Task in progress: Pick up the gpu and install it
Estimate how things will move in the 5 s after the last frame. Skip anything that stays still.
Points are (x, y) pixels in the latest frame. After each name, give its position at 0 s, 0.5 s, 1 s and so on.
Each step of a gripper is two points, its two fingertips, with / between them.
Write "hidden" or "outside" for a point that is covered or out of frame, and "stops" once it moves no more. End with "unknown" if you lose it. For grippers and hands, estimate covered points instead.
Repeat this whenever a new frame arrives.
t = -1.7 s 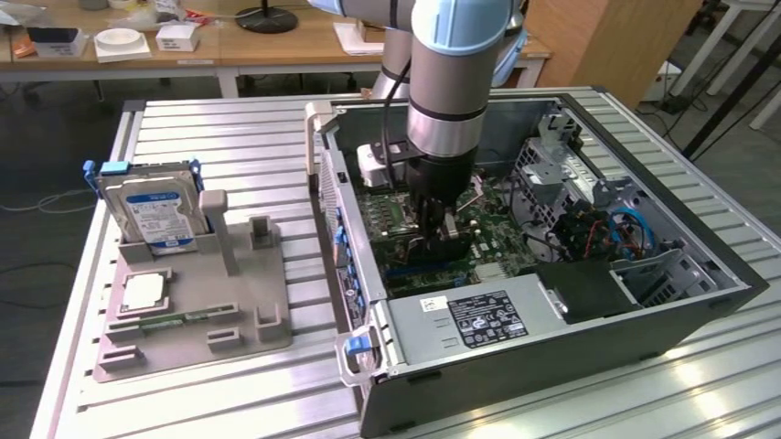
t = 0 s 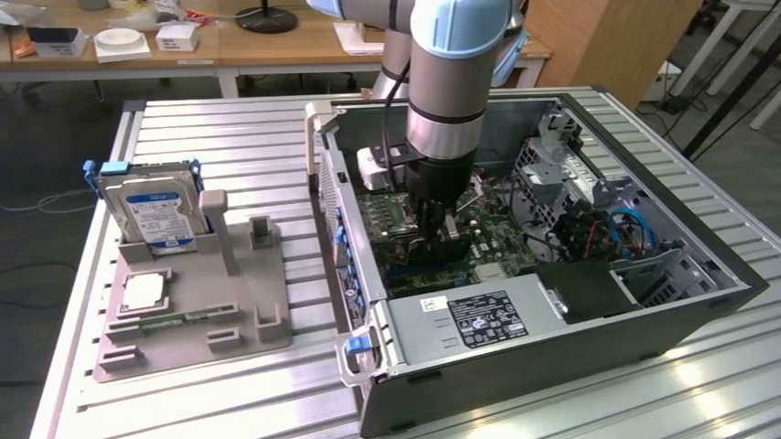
gripper: (420, 247)/(425, 256) (420, 246)/(425, 257) (419, 243)/(426, 259) (417, 237)/(429, 264) (416, 235)/(430, 265) (418, 240)/(428, 262) (417, 238)/(427, 260) (418, 236)/(428, 258) (418, 233)/(429, 255) stops

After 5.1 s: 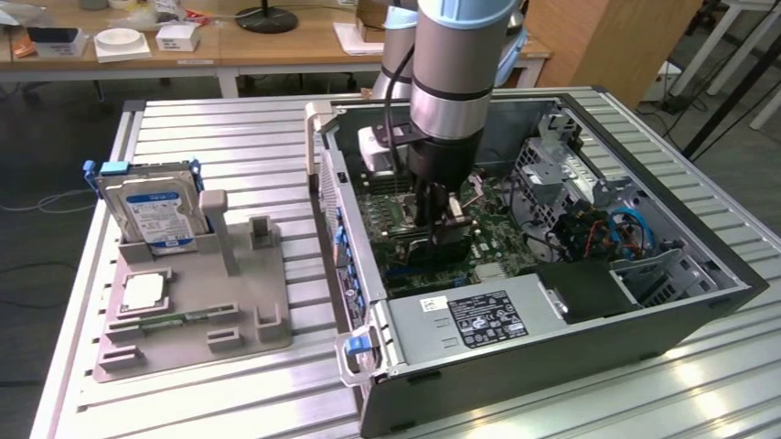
gripper: (420, 226)/(430, 249) (421, 224)/(431, 246) (421, 221)/(432, 243) (422, 219)/(432, 241) (422, 219)/(432, 241) (420, 214)/(435, 244) (419, 210)/(436, 246) (421, 216)/(434, 243) (423, 222)/(431, 239) (425, 228)/(428, 233) (427, 230)/(427, 231)

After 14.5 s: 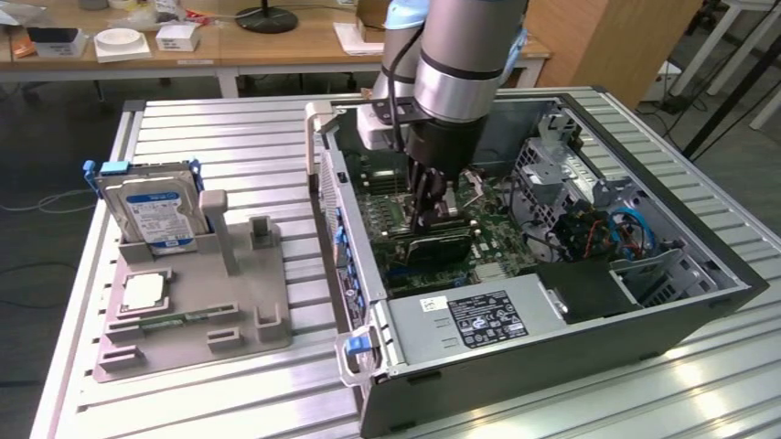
gripper: (415, 231)/(415, 232) (412, 231)/(412, 232) (410, 231)/(410, 232) (410, 231)/(410, 232) (402, 230)/(402, 230) (396, 229)/(396, 229) (391, 229)/(391, 229) (388, 228)/(388, 229) (387, 228)/(387, 229) (383, 229)/(383, 229) (379, 229)/(379, 229)

